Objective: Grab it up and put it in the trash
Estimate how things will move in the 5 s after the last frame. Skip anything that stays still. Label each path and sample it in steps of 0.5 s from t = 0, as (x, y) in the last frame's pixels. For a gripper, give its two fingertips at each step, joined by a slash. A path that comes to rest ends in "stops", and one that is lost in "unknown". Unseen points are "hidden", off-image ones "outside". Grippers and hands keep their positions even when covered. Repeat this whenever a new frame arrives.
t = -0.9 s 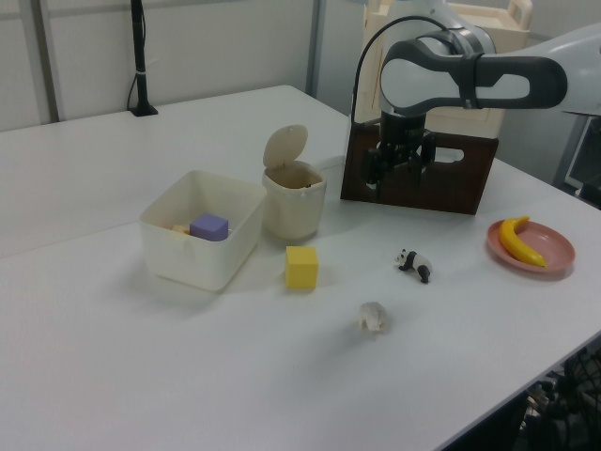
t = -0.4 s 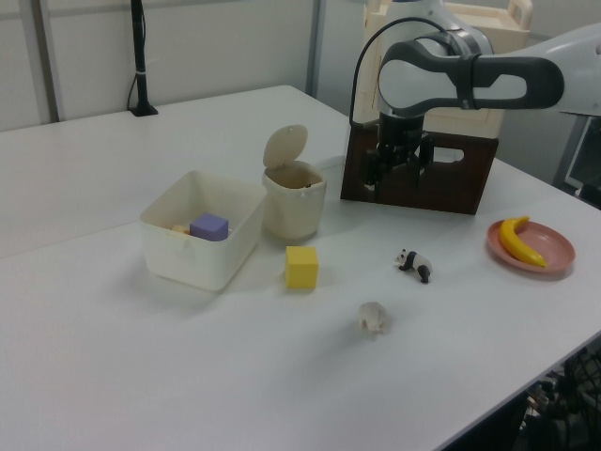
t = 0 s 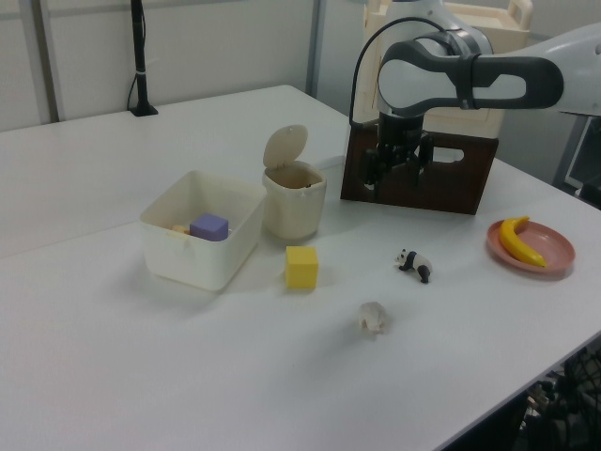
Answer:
crumpled white paper ball: (373, 318) (373, 318) (373, 318) (373, 318) (372, 316) (332, 282) (331, 281) (331, 281) (331, 281) (330, 260) (323, 187)
gripper: (411, 185)/(374, 197) (406, 189)/(369, 201) (397, 236)/(365, 254) (389, 293)/(361, 315) (387, 315)/(372, 328) (352, 252)/(351, 253) (350, 220)/(334, 232) (354, 249)/(332, 271) (345, 274)/(331, 293) (339, 265)/(336, 269) (335, 193)/(333, 195)

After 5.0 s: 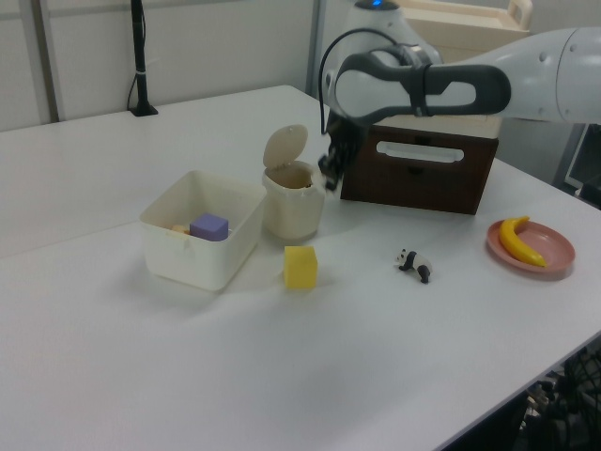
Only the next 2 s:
crumpled white paper ball: (322, 180) (301, 172) hidden hidden hidden
gripper: (333, 186)/(331, 188) (306, 175)/(303, 176) (320, 163)/(293, 169) (335, 171)/(301, 177) (377, 175)/(340, 185)

